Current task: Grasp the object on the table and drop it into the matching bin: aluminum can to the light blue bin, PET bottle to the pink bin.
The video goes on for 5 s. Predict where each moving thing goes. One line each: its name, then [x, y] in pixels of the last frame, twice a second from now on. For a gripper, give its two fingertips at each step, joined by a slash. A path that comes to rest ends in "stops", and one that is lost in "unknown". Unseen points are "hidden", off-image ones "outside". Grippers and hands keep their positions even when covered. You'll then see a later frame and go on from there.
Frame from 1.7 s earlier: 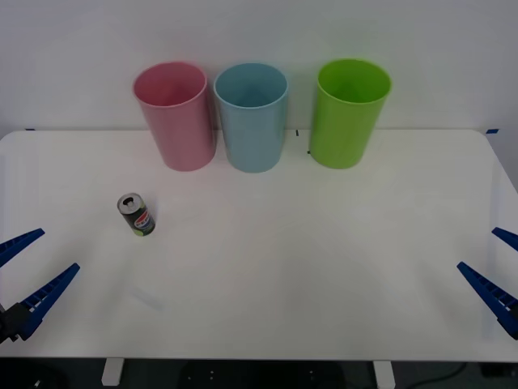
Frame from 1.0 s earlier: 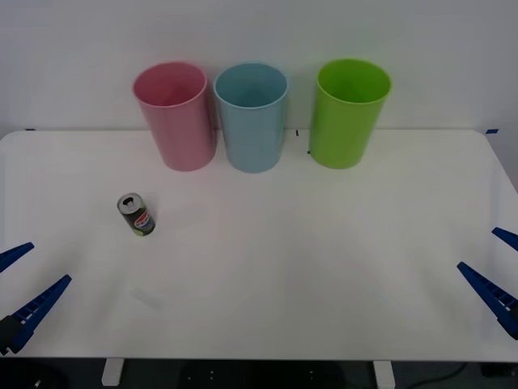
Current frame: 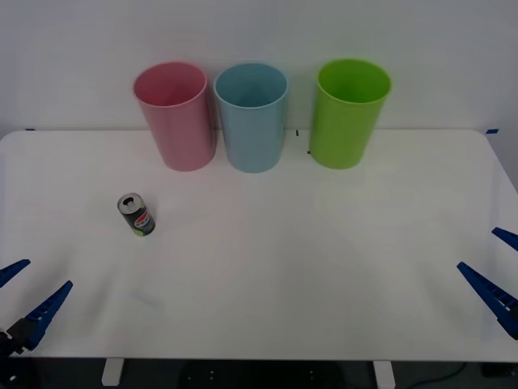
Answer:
left gripper: [29, 261]/[71, 283] [50, 250]/[93, 269] [72, 238]/[115, 255] [90, 226]/[134, 240] [103, 217]/[146, 229] [111, 210]/[154, 221] [119, 203]/[161, 213] [125, 200]/[162, 209] [128, 203]/[155, 208] [130, 205]/[150, 207] [129, 200]/[150, 202]

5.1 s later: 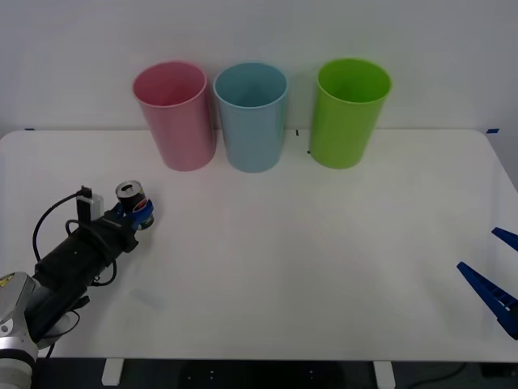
black Pepsi can: [135, 205] [131, 194] [133, 173] [153, 130] [186, 75] [209, 50] [232, 26] [254, 16] [261, 28] [261, 66] hidden
left gripper: [129, 198]/[150, 200] [124, 187]/[147, 188] [125, 166]/[150, 167] [144, 124]/[172, 124] [177, 69]/[205, 66] [201, 43]/[227, 41] [225, 19]/[250, 17] [249, 8]/[273, 10] [255, 7]/[281, 10] [251, 5]/[288, 9] [250, 7]/[294, 11]

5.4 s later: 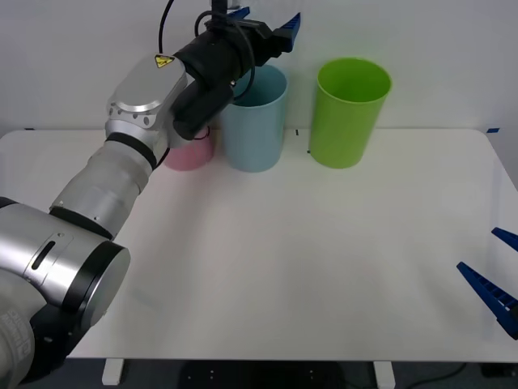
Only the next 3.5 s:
left gripper: [249, 8]/[299, 13] [232, 23]/[279, 27] [172, 54]/[215, 60] [110, 99]/[154, 108] [49, 143]/[93, 156] [0, 181]/[41, 199] [0, 196]/[28, 218] [0, 207]/[26, 232]

